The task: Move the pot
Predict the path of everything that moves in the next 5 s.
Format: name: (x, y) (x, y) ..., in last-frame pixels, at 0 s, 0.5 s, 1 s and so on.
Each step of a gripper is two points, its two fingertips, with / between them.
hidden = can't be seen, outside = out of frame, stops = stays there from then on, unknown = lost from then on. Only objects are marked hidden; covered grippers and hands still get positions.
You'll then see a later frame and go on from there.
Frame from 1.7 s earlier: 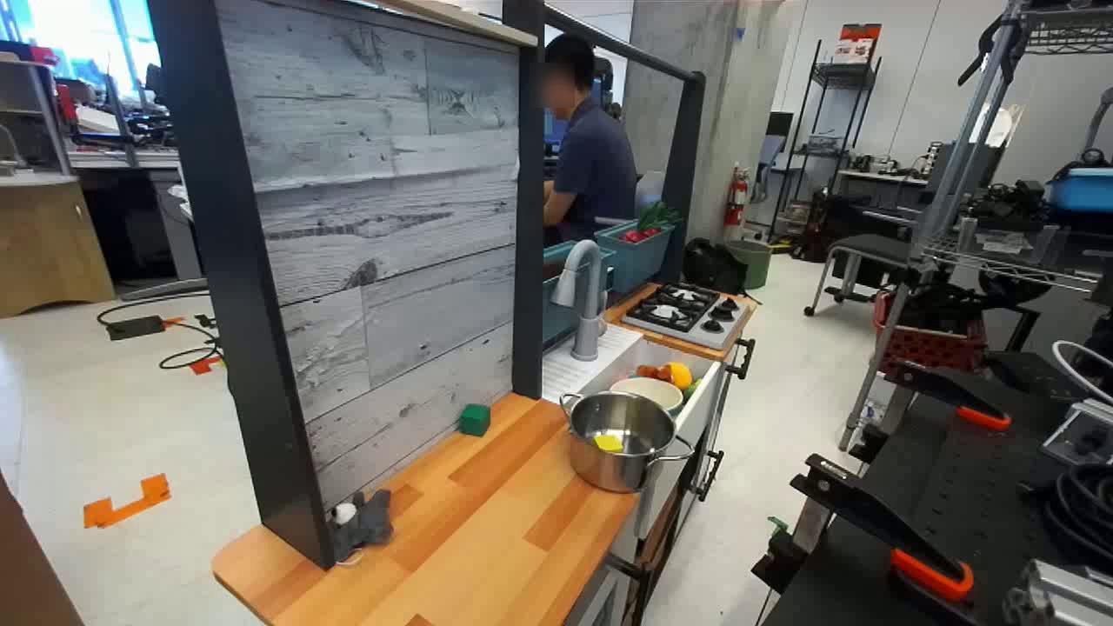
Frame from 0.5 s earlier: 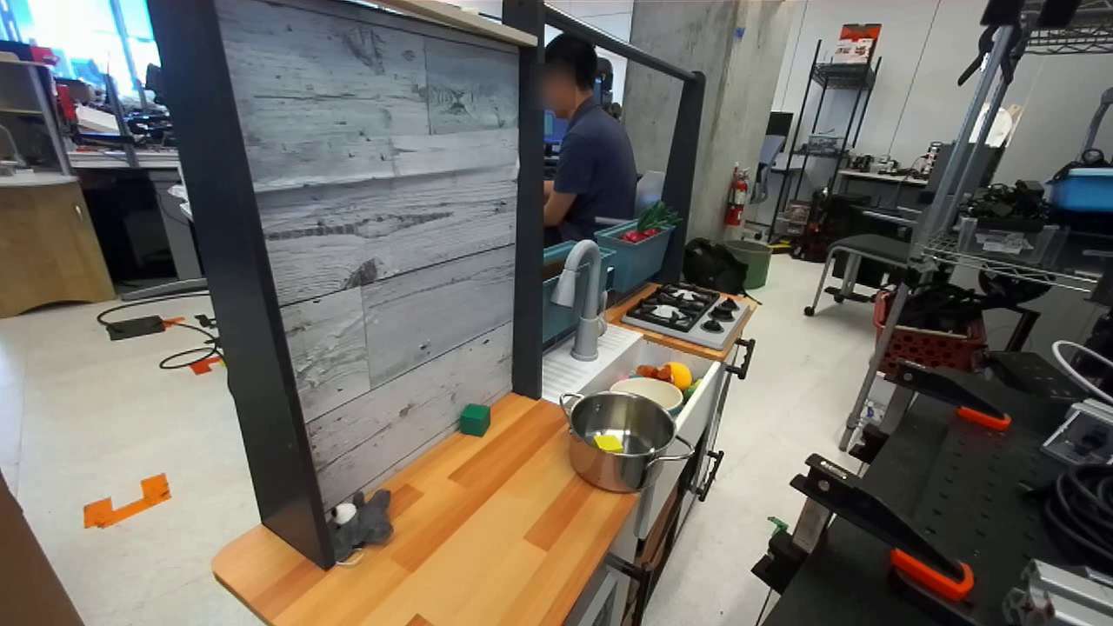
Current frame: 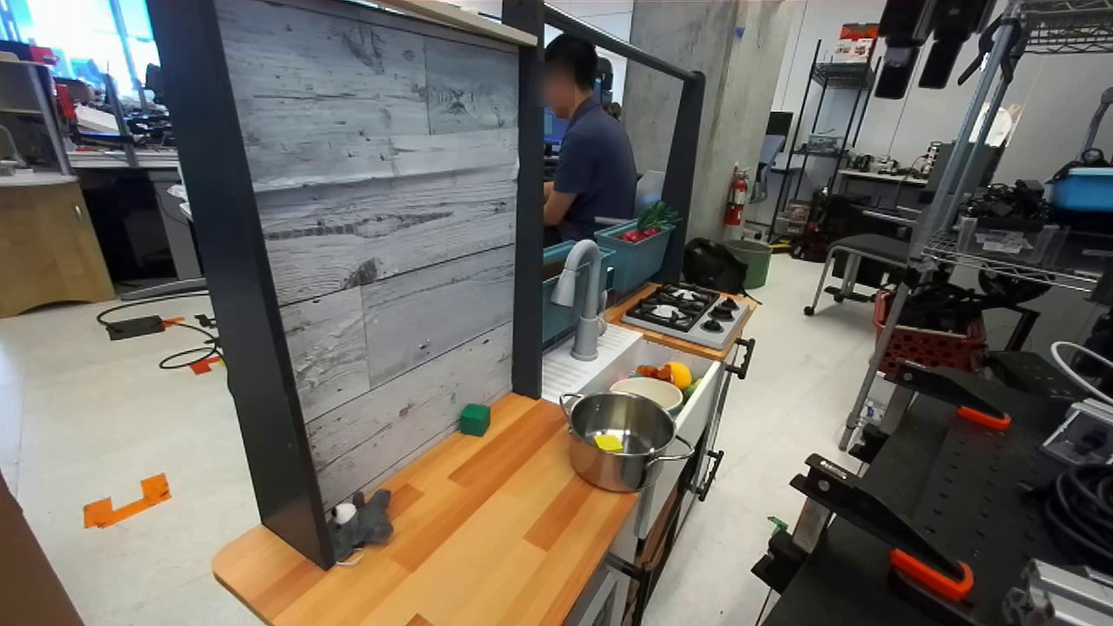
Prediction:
gripper: (929, 88)/(891, 97) (821, 144)/(802, 172) (759, 202)/(763, 243) (737, 219)/(729, 258) (748, 242)/(753, 279) (746, 246)/(759, 282) (723, 242)/(728, 283) (711, 276)/(702, 319) (696, 322)/(662, 354) (705, 353)/(664, 384) (695, 371)/(651, 402)

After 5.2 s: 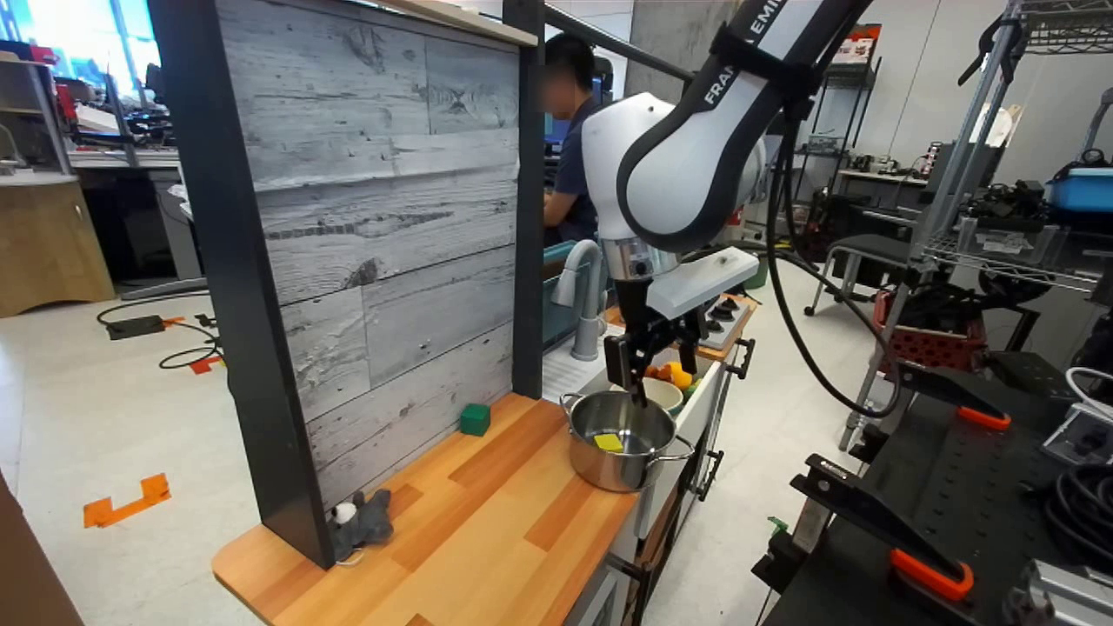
steel pot with two handles: (621, 440) (620, 437) (619, 432) (617, 428) (604, 440) (590, 453) (576, 466) (558, 471) stops
yellow block: (609, 443) (608, 440) (608, 436) (607, 432) (588, 449) (568, 469) (548, 489) (532, 493) (532, 473) (540, 478) (546, 482)
gripper: (688, 375)/(643, 406) (683, 383)/(637, 416) (675, 400)/(642, 425) (663, 408)/(654, 415) (646, 399)/(642, 403) (634, 407)/(631, 410) (617, 421)/(614, 425) (605, 427)/(602, 431) (610, 423)/(593, 437) (630, 429)/(589, 464) (629, 426)/(588, 461)

